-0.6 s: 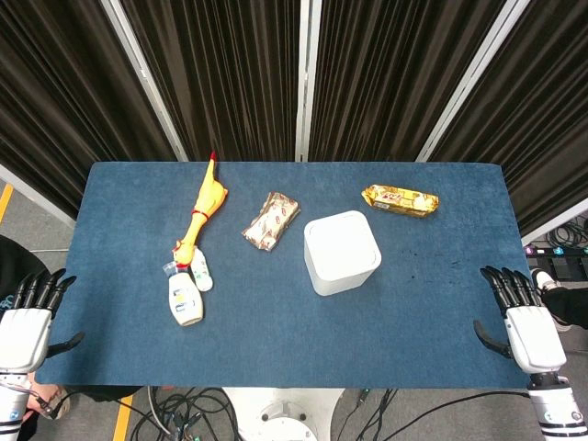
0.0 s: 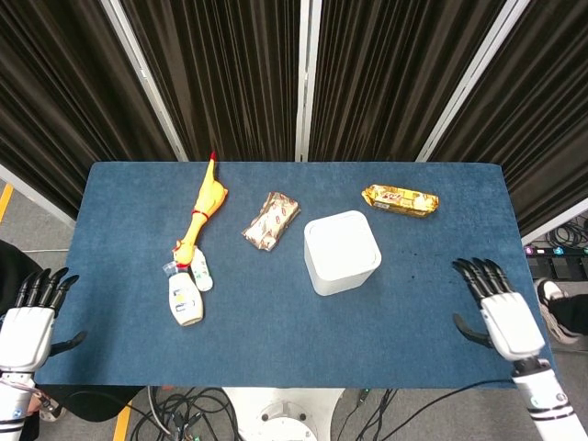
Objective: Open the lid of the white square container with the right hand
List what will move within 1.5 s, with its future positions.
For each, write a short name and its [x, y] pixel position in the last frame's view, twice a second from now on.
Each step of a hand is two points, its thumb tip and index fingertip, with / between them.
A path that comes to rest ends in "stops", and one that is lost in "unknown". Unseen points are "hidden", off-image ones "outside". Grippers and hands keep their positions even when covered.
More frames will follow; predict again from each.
right robot hand: [455, 314]/[453, 263] [376, 289]/[356, 251] [359, 287]/[342, 259] [418, 283]/[412, 235]

